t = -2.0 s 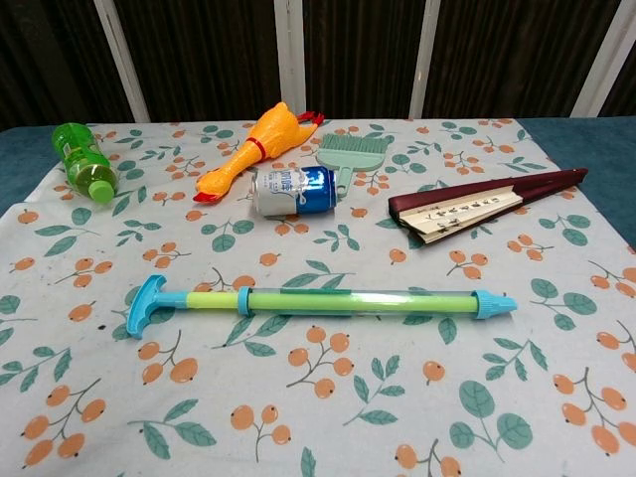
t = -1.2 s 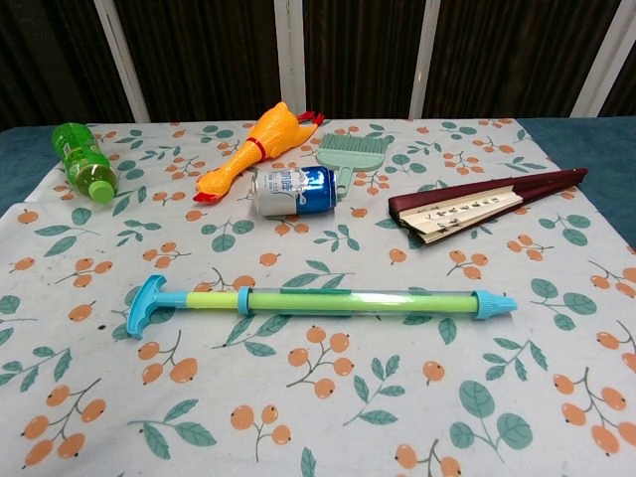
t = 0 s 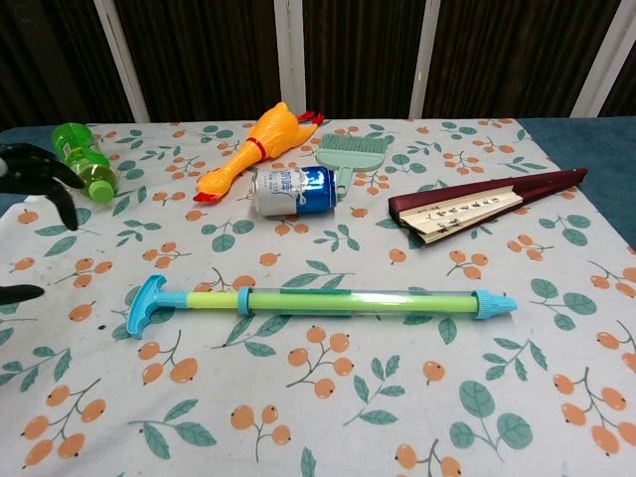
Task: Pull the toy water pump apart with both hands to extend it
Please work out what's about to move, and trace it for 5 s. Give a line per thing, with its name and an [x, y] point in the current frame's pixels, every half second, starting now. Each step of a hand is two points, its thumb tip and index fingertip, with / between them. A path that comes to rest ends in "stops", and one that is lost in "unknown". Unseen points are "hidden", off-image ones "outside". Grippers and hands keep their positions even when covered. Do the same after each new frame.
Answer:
blue and green toy water pump: [322, 302] [322, 302] [322, 302] [322, 302] [321, 302] [320, 292] [320, 285] [309, 282] [297, 276] [294, 275] [291, 275]
left robot hand: [42, 291]/[74, 228] [149, 298]/[162, 254] [169, 306]/[176, 270] [177, 310]/[180, 284] [174, 310]/[173, 290] [173, 298]/[171, 279] [172, 288]/[171, 269] [162, 284]/[160, 267] [151, 279]/[150, 262] [148, 277]/[147, 260] [145, 278]/[144, 260]
right robot hand: outside outside outside outside outside outside outside [535, 317]/[494, 218] [456, 311]/[432, 231] [473, 307]/[454, 233] [467, 314]/[451, 247]

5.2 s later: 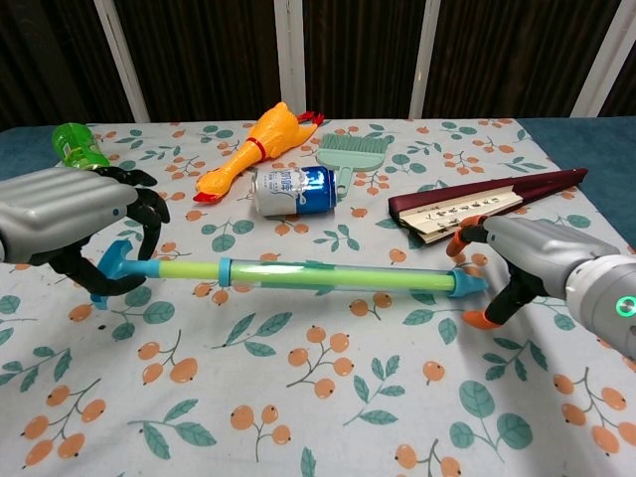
blue and green toy water pump: [290, 274] [280, 275] [282, 281] [289, 279] [308, 262] [334, 242] [338, 230] [344, 229] [372, 270] [373, 276] [373, 276]
left robot hand: [143, 278]/[142, 260] [132, 275]/[132, 258] [134, 280]/[134, 262] [133, 280]/[133, 262] [122, 273]/[123, 254] [97, 260]/[97, 241] [70, 246]/[70, 227] [59, 243]/[58, 225] [45, 282]/[88, 212] [9, 262]/[60, 177] outside
right robot hand: [464, 317]/[450, 253] [447, 318]/[438, 272] [447, 316]/[443, 280] [460, 305]/[459, 276] [506, 280]/[506, 251] [578, 254]/[576, 224] [618, 241]/[616, 211] [634, 236]/[634, 206] outside outside outside

